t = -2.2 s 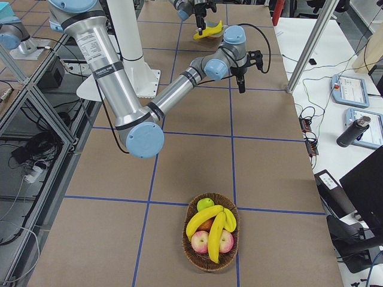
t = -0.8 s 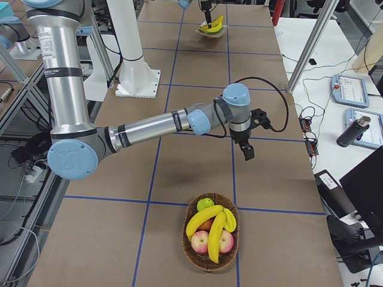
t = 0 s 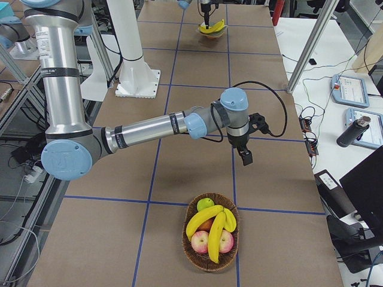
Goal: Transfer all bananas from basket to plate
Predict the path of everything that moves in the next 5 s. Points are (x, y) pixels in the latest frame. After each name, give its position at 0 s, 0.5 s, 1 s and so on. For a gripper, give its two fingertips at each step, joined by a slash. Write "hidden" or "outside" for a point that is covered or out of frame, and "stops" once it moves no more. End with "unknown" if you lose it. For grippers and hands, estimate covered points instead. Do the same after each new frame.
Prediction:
robot's left gripper: (208, 29)/(208, 31) (209, 26)/(208, 30) (211, 19)/(210, 21) (212, 16)/(210, 18) stops
robot's right gripper: (236, 148)/(246, 164) (236, 148)/(246, 164) (230, 157)/(240, 173) (214, 180)/(225, 197) (204, 203)/(214, 221) (192, 208)/(200, 227) (193, 208)/(202, 226) (195, 211)/(203, 226) (195, 213)/(203, 226) (196, 217)/(202, 225) (199, 214)/(204, 221)

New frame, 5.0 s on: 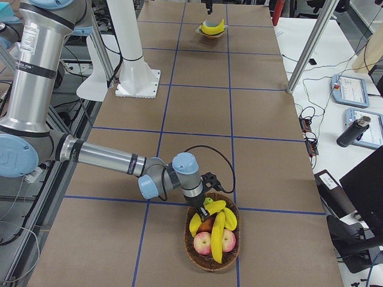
curved yellow banana: (205, 213) (208, 209) (220, 182) (235, 147) (247, 112) (240, 80) (230, 60) (219, 51) (210, 38) (208, 36) (207, 33)
robot's left gripper: (211, 15)/(209, 17) (211, 15)/(209, 17) (211, 15)/(209, 17) (212, 15)/(210, 16) (219, 13)/(217, 13) (224, 17)/(222, 13) (222, 24)/(221, 19) (224, 26)/(224, 20) (223, 31)/(222, 24) (220, 33)/(220, 26) (218, 34)/(217, 27)
robot's right gripper: (199, 214)/(204, 221) (203, 209)/(208, 217) (212, 183)/(217, 190) (232, 150)/(238, 158) (241, 111)/(245, 118) (237, 75)/(240, 81) (225, 59)/(228, 65) (211, 52)/(215, 57) (204, 41)/(207, 47) (202, 36)/(206, 42) (203, 33)/(207, 39)

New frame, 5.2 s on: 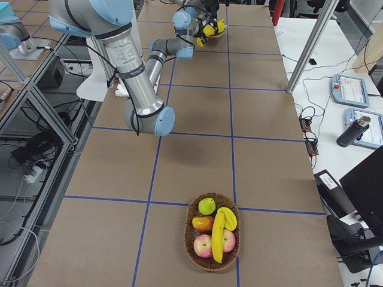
curved yellow banana: (206, 32) (206, 32) (205, 32) (206, 31) (207, 31) (208, 29) (209, 26) (210, 25) (210, 24) (209, 23) (209, 21)
robot's left gripper: (216, 34)/(215, 28) (215, 34)/(215, 31) (215, 34)/(214, 31) (215, 35)/(214, 32) (213, 38)/(213, 35) (215, 32)/(215, 31) (215, 29)/(216, 28) (216, 27)/(218, 27) (218, 25)/(219, 26) (218, 21)/(219, 24) (216, 21)/(217, 24)
robot's right gripper: (203, 33)/(207, 39) (203, 32)/(207, 38) (203, 31)/(207, 39) (201, 26)/(208, 40) (210, 32)/(216, 46) (226, 44)/(231, 59) (241, 67)/(247, 81) (244, 93)/(253, 106) (243, 113)/(254, 127) (243, 117)/(255, 131) (243, 118)/(255, 131)

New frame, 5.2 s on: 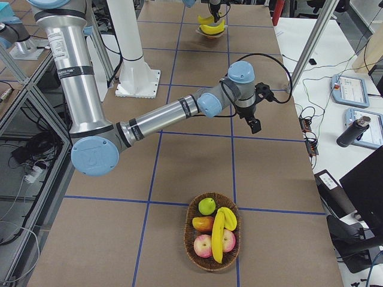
curved yellow banana: (208, 20) (209, 23) (210, 25) (211, 27) stops
robot's left gripper: (214, 20)/(216, 24) (216, 25)/(218, 29) (218, 27)/(219, 31) (218, 26)/(219, 31) (219, 21)/(221, 31) (221, 17)/(223, 27) (218, 17)/(220, 25) stops
robot's right gripper: (243, 118)/(254, 132) (243, 119)/(254, 132) (243, 119)/(255, 132) (243, 119)/(255, 132) (243, 119)/(255, 132) (240, 127)/(252, 141) (232, 153)/(247, 167) (223, 186)/(241, 199) (216, 212)/(235, 224) (209, 221)/(227, 233) (212, 221)/(227, 230)

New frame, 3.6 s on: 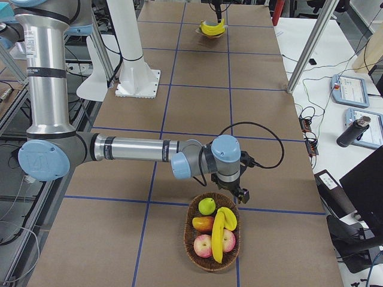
long yellow banana: (218, 236) (218, 236) (218, 236) (218, 236) (218, 236) (218, 235) (224, 225) (233, 212) (241, 199) (254, 150) (248, 112)
robot's right gripper: (221, 192)/(239, 204) (215, 215)/(233, 228) (210, 221)/(227, 232) (212, 222)/(227, 230) (213, 226)/(226, 233) (215, 227)/(224, 232) (220, 222)/(229, 226) (229, 211)/(239, 217) (246, 178)/(255, 184) (256, 137)/(263, 144) (250, 96)/(253, 103)

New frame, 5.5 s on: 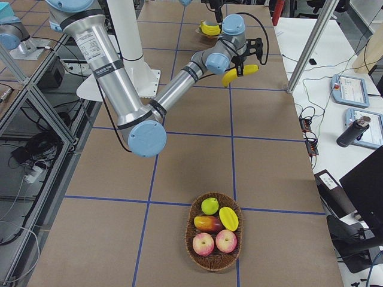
long yellow banana: (239, 73) (231, 62) (224, 51) (218, 44) (214, 42) (211, 39) (210, 39) (210, 38) (209, 38) stops
robot's left gripper: (222, 28)/(221, 30) (219, 34)/(215, 32) (210, 40)/(204, 36) (207, 44)/(200, 39) (207, 45)/(200, 40) (206, 45)/(200, 41) (205, 45)/(202, 43) stops
robot's right gripper: (240, 67)/(241, 74) (234, 53)/(234, 60) (226, 44)/(226, 51) (218, 38)/(219, 45) (213, 36)/(214, 43) (209, 34)/(211, 41) (208, 32)/(209, 39) (209, 28)/(212, 41) (214, 25)/(217, 41) (226, 25)/(228, 42) (249, 44)/(250, 60)

